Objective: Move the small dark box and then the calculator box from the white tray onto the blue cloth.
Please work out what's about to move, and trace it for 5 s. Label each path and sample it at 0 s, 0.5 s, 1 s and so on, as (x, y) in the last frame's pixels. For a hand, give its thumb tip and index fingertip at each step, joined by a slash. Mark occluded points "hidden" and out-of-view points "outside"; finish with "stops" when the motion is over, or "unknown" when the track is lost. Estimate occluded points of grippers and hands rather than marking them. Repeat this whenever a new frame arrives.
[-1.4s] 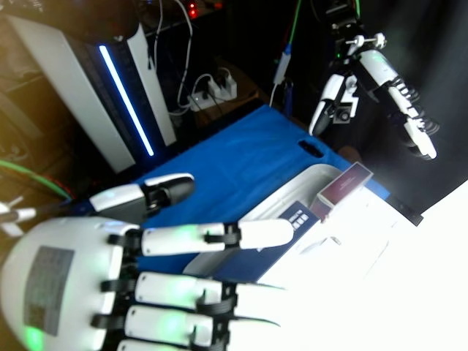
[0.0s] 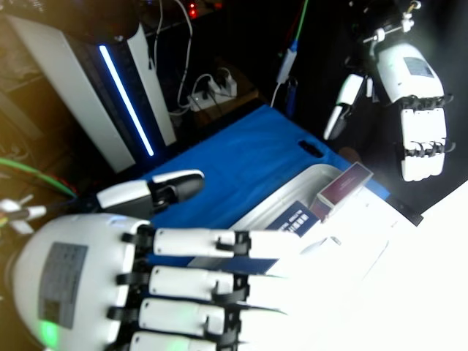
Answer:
small maroon and grey box: (341, 193) (341, 193) (341, 193) (341, 192) (338, 185) (321, 160) (299, 139) (270, 129) (250, 131) (246, 136) (243, 140)
left robot hand: (203, 180)/(300, 244) (203, 174)/(300, 241) (204, 169)/(301, 239) (204, 164)/(301, 236) (204, 160)/(302, 234) (205, 157)/(305, 230) (207, 156)/(307, 227) (208, 158)/(307, 225) (212, 158)/(309, 220) stops
right robot hand: (328, 138)/(408, 180) (324, 149)/(396, 193) (320, 160)/(384, 205) (329, 172)/(374, 211) (340, 167)/(359, 194) (328, 142)/(339, 170) (307, 118)/(314, 147) (280, 108)/(284, 138) (259, 114)/(262, 142) (255, 120)/(258, 148) (250, 122)/(257, 151)

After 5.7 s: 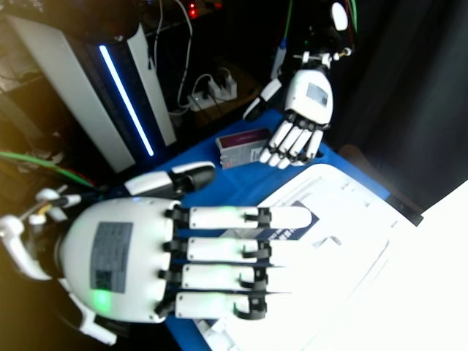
navy and white calculator box: (262, 253) (262, 253) (262, 253) (261, 253) (255, 255) (250, 257) (253, 245) (253, 198) (233, 165) (202, 159) (178, 173)
left robot hand: (214, 171)/(311, 217) (213, 188)/(314, 242) (219, 211)/(321, 277) (224, 233)/(323, 302) (219, 252)/(298, 306) (214, 271)/(273, 310) (214, 262)/(267, 294) (219, 223)/(269, 243) (197, 186)/(249, 210) (165, 165)/(216, 192) (136, 167)/(183, 195)
right robot hand: (246, 118)/(263, 161) (255, 119)/(285, 167) (259, 118)/(301, 167) (258, 115)/(308, 167) (255, 114)/(303, 167) (252, 113)/(298, 167) (257, 121)/(298, 168) (272, 124)/(319, 168) (288, 124)/(348, 165) (291, 125)/(354, 167) (289, 124)/(355, 168)

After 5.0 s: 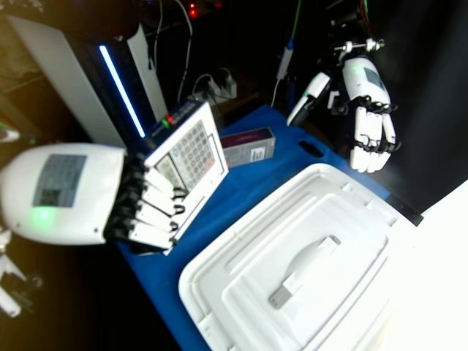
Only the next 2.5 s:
left robot hand: (136, 167)/(183, 195) (157, 174)/(197, 195) (158, 179)/(200, 200) (156, 177)/(211, 194) (152, 169)/(229, 181) (150, 164)/(239, 173)
right robot hand: (289, 124)/(355, 168) (290, 125)/(354, 169) (289, 125)/(352, 169) (287, 125)/(350, 170) (284, 126)/(347, 171) (283, 127)/(346, 172)

